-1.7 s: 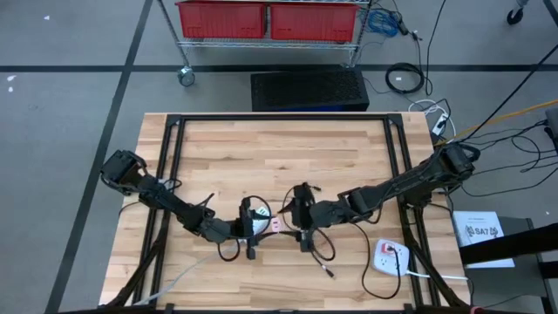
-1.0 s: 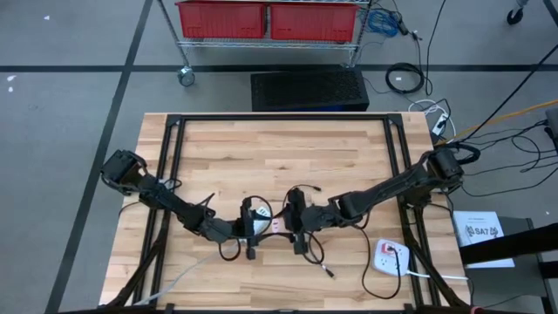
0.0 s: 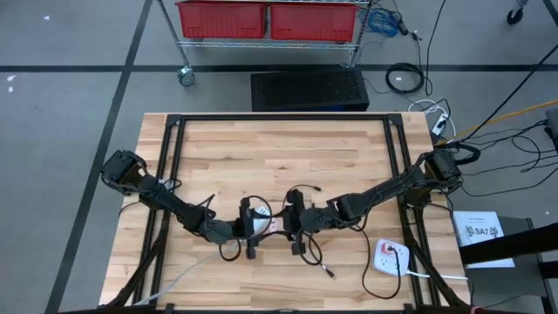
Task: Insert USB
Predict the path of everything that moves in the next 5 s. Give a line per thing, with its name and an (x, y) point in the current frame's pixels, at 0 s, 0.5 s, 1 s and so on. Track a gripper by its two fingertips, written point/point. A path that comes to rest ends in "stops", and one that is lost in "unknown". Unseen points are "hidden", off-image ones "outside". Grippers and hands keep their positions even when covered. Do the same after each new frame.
pink USB charger: (275, 225) (276, 216) (271, 215) (268, 216) (267, 217) (268, 217) (271, 216) (273, 216) (273, 216) (270, 215) hidden
robot's left gripper: (275, 217)/(276, 232) (272, 214)/(275, 229) (251, 226)/(253, 239) (241, 233)/(242, 242) (241, 233)/(244, 242) (242, 233)/(244, 242) (248, 229)/(251, 238) (258, 228)/(262, 236) stops
robot's right gripper: (273, 230)/(273, 219) (273, 223)/(274, 212) (270, 219)/(273, 209) (257, 221)/(262, 213) (260, 218)/(266, 211) (261, 218)/(267, 211) (265, 216)/(272, 209) (270, 218)/(276, 211) (270, 218)/(277, 211) (264, 220)/(271, 210) (264, 219)/(272, 207)

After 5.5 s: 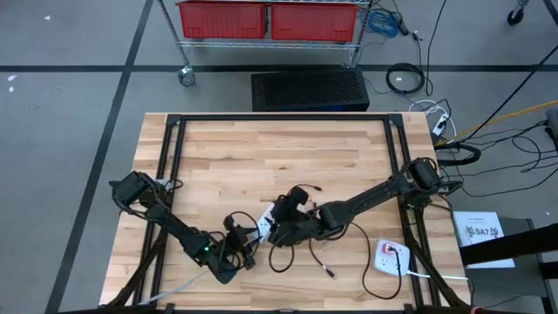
robot's right gripper: (266, 216)/(274, 202) (266, 217)/(273, 202) (267, 217)/(271, 205) (270, 209)/(270, 209) (277, 206)/(277, 206) (270, 210)/(270, 210) (270, 213)/(270, 213) (272, 217)/(272, 217) (273, 218)/(273, 216) (310, 200)/(312, 193) (314, 189)/(316, 178)

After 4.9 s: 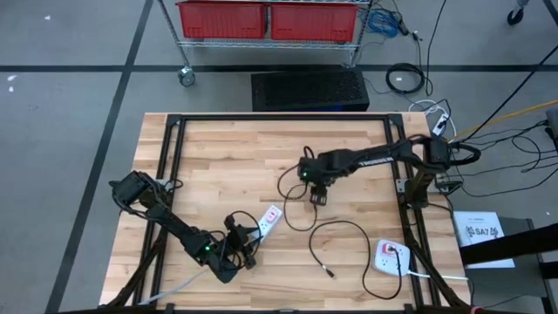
short black USB cable: (300, 207) (300, 207) (294, 203) (278, 197) (262, 202) (261, 202) stops
robot's right gripper: (316, 191)/(319, 181) (312, 190)/(313, 181) (310, 189)/(310, 188) (287, 186)/(287, 186) (270, 213)/(270, 213) (270, 208)/(270, 208) stops

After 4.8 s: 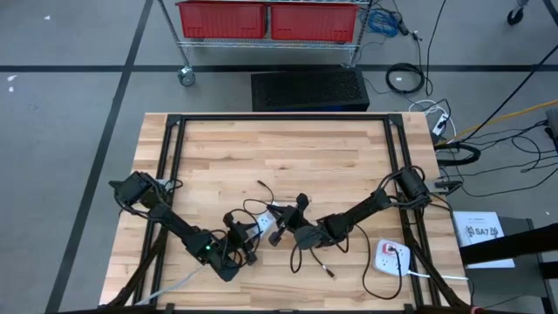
robot's left gripper: (259, 223)/(263, 231) (258, 223)/(263, 230) (259, 223)/(263, 230) (259, 223)/(263, 230) (258, 223)/(263, 230) (259, 223)/(263, 230) (259, 223)/(263, 231) (259, 223)/(263, 231) (259, 223)/(263, 231) (259, 223)/(263, 231) (264, 233)/(266, 242)
robot's right gripper: (268, 206)/(268, 206) (268, 208)/(268, 208) (268, 208)/(268, 208) (269, 206)/(269, 206) (269, 206)/(269, 206) (270, 210)/(270, 210) (267, 213)/(267, 213) (260, 212)/(261, 210) (261, 215)/(264, 209) (265, 220)/(269, 209) (294, 212)/(295, 206)

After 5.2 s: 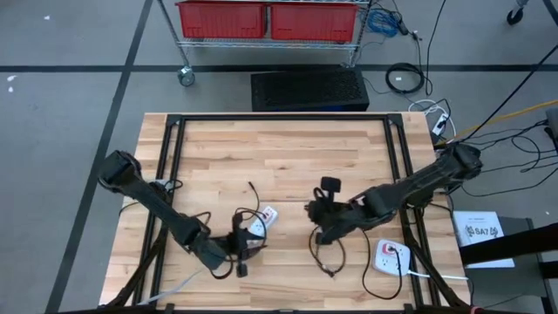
robot's left gripper: (267, 238)/(268, 246) (259, 229)/(259, 229) (261, 195)/(261, 195) (255, 171)/(255, 171) (240, 168)/(240, 168) (225, 169)/(225, 169) (219, 168)/(219, 168) (218, 167)/(219, 167) (217, 162)/(217, 162) stops
robot's right gripper: (305, 208)/(305, 208) (320, 212)/(320, 212) (338, 192)/(338, 192) (360, 174)/(360, 174) (358, 167)/(358, 167) (359, 163)/(359, 163) (349, 161)/(349, 161) stops

